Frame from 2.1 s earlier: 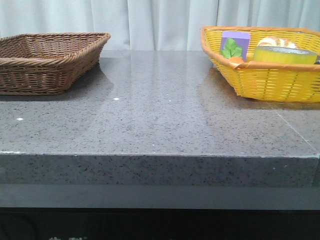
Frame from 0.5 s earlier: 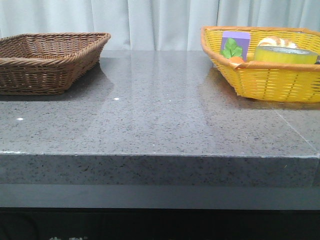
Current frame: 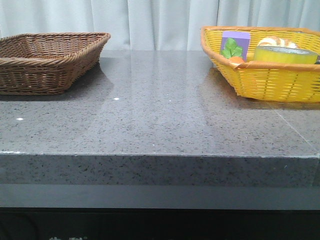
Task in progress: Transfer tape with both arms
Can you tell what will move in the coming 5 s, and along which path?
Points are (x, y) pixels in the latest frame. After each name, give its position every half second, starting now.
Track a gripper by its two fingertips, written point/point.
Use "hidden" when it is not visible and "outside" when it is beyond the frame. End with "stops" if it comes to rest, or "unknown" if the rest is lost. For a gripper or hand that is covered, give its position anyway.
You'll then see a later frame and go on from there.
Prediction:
yellow tape roll: (285, 65) (285, 65) (285, 65) (286, 64) (286, 64) (280, 58) (240, 23) (183, 13) (144, 59) (145, 83) (145, 83)
robot's right gripper: outside outside outside outside (309, 43)/outside (305, 62)/(316, 66) (304, 23)/(315, 26) outside/(204, 1) (159, 67)/(169, 65) (154, 46)/(176, 42) outside

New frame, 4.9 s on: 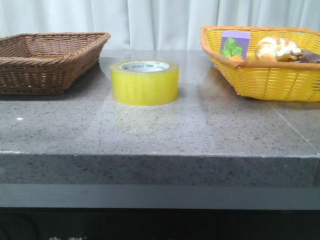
yellow tape roll: (145, 83) (145, 83) (145, 83) (145, 83) (145, 83) (145, 83) (146, 80) (149, 60) (137, 13) (81, 9) (48, 31)
robot's left gripper: outside outside outside outside (104, 17)/(132, 22) (119, 59)/(142, 67) (123, 72)/(134, 76) (127, 48)/(134, 50) (112, 7)/(120, 8) outside (21, 33)/(29, 34)

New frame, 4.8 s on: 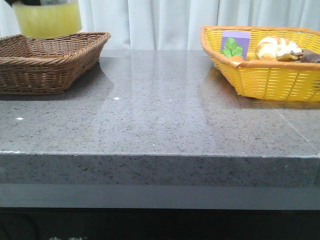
yellow tape roll: (48, 17) (48, 52) (49, 58) stops
robot's left gripper: (22, 11)/(31, 12) (22, 49)/(32, 51) (17, 38)/(37, 40) outside outside outside outside stops

